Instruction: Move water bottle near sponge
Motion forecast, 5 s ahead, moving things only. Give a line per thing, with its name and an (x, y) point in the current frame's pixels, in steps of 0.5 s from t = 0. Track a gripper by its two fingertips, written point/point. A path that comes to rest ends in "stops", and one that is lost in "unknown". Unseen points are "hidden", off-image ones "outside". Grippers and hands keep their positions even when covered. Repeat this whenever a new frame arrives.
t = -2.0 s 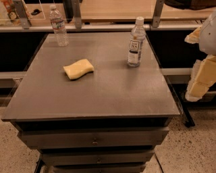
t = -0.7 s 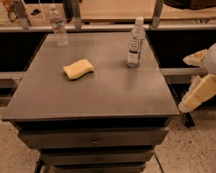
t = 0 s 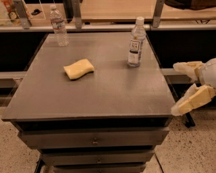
robot gripper: (173, 112)/(174, 66) (168, 109)/(167, 62) (159, 110)/(162, 63) (148, 109)/(155, 63) (133, 106)/(145, 62) (118, 99)/(134, 58) (105, 89)/(124, 51) (91, 81)/(113, 43) (79, 77)/(105, 40) (69, 76)/(99, 40) (58, 74)/(93, 40)

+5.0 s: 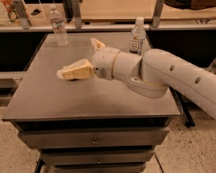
robot gripper: (58, 74)/(93, 40) (51, 72)/(86, 40) (45, 67)/(81, 38) (40, 62)/(76, 35) (35, 56)/(72, 33) (34, 52)/(68, 30) (35, 47)/(67, 26) (36, 45)/(68, 25) (37, 43)/(68, 24) (40, 40)/(71, 23) (44, 38)/(73, 22)

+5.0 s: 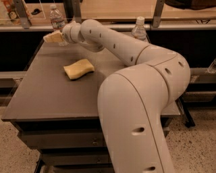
clear water bottle with red and blue label: (59, 26) (59, 26) (57, 26) (56, 26) (57, 26) (59, 26) (63, 25) (67, 26) (74, 27) (81, 28) (90, 31)
robot gripper: (44, 38)/(73, 22) (42, 36)/(71, 21) (44, 33)/(66, 22) (47, 31)/(61, 23) (50, 30)/(63, 24) (52, 30)/(65, 23) (56, 30)/(68, 23) (59, 31)/(73, 24) (66, 32)/(80, 25) (72, 33)/(87, 27) (81, 35)/(97, 29)

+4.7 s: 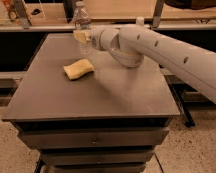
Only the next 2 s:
clear water bottle with red and blue label: (83, 29) (93, 32) (96, 35) (94, 39) (90, 44)
robot gripper: (75, 33)/(90, 27) (84, 36)/(100, 30) (86, 39)/(103, 34) (84, 43)/(101, 38) (80, 46)/(97, 42)

